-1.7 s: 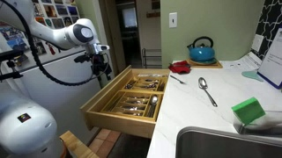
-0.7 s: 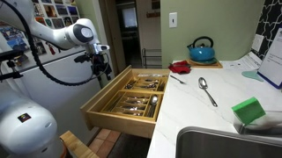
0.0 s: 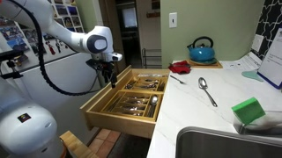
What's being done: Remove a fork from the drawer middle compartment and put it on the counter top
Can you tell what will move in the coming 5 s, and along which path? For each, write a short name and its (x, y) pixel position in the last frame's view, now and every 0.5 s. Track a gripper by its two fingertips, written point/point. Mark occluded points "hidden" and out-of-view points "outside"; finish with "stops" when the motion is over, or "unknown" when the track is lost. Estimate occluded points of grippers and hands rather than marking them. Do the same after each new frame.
gripper: (114, 87)/(107, 83) (120, 96)/(116, 89) (126, 96)/(123, 88) (131, 97)/(129, 89) (131, 96)/(130, 89) (132, 98)/(132, 91) (135, 99)/(135, 95) (136, 100)/(136, 96) (136, 102)/(136, 97) stops

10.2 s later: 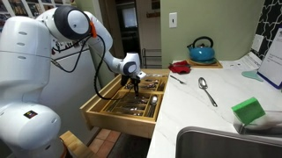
silver fork: (135, 101) (135, 101) (135, 101) (135, 101) (135, 101) (134, 99) (133, 97) (133, 94) (136, 88) (140, 83) (145, 81)
gripper: (137, 96)/(137, 95) (136, 94)/(136, 93) (137, 98)/(137, 95) (140, 99)/(139, 94) (141, 98)/(140, 95) (142, 96)/(141, 96) (141, 94)/(141, 94) (138, 91)/(138, 91) (145, 83)/(145, 83) (150, 74)/(150, 74) (151, 74)/(151, 74)

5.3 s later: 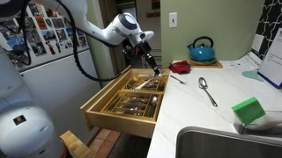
silver fork: (149, 81) (170, 77) (185, 74) (188, 76) (189, 82) (192, 85) (193, 87) (194, 90) (194, 91) stops
gripper: (158, 73)/(158, 73) (180, 69)/(179, 69) (189, 66)/(188, 66) (189, 68)/(188, 69) (189, 78)/(188, 78) (191, 79)/(191, 80) (192, 80)/(191, 81) (192, 80)/(191, 81) (194, 79)/(191, 83) (189, 76)/(182, 84) (178, 73)/(168, 79)

